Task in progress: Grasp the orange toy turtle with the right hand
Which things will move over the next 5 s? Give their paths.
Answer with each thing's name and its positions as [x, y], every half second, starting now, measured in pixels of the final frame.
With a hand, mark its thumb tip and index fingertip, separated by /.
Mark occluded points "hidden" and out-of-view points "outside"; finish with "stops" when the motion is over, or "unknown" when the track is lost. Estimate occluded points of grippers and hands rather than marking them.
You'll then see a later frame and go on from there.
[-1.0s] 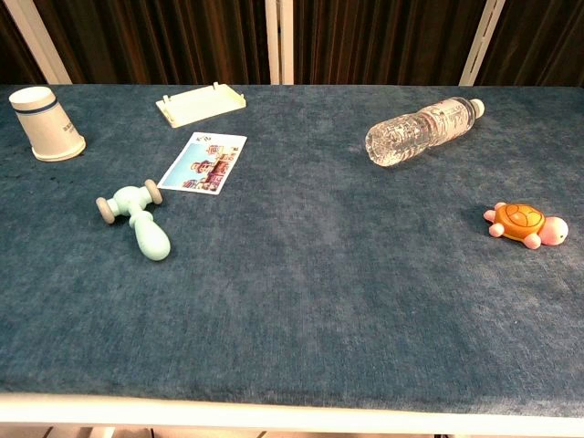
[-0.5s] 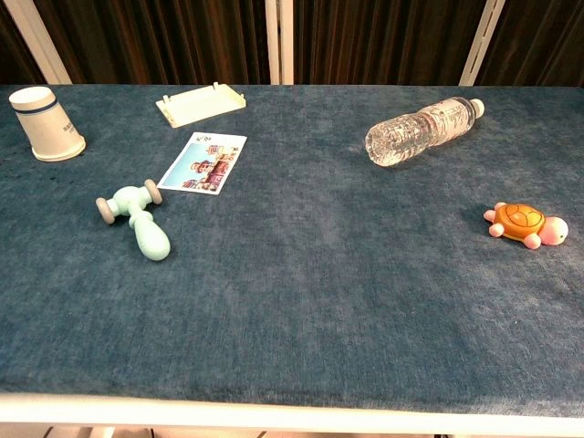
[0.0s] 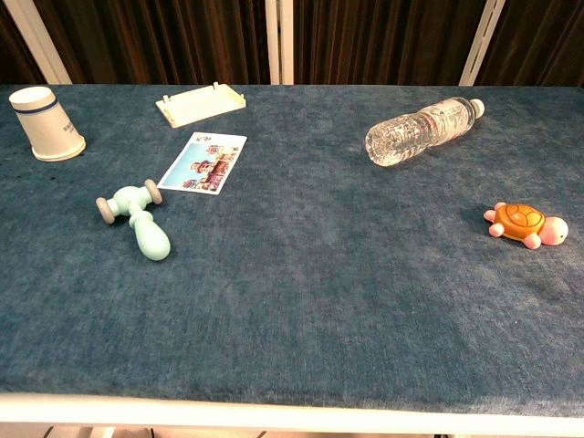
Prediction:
orange toy turtle: [526, 225] [526, 225] [526, 225] [529, 226] [530, 219] [524, 225] [524, 224] [526, 224] [533, 227] [535, 221] [537, 218]
right hand: outside [580, 244]/[539, 163] [539, 227]/[509, 182] [526, 225]/[509, 208] [526, 220]/[510, 202] [540, 230]/[500, 184] [528, 228]/[512, 206] [534, 230]/[505, 193] [541, 233]/[508, 191] [541, 225]/[523, 202] [546, 223]/[523, 200]

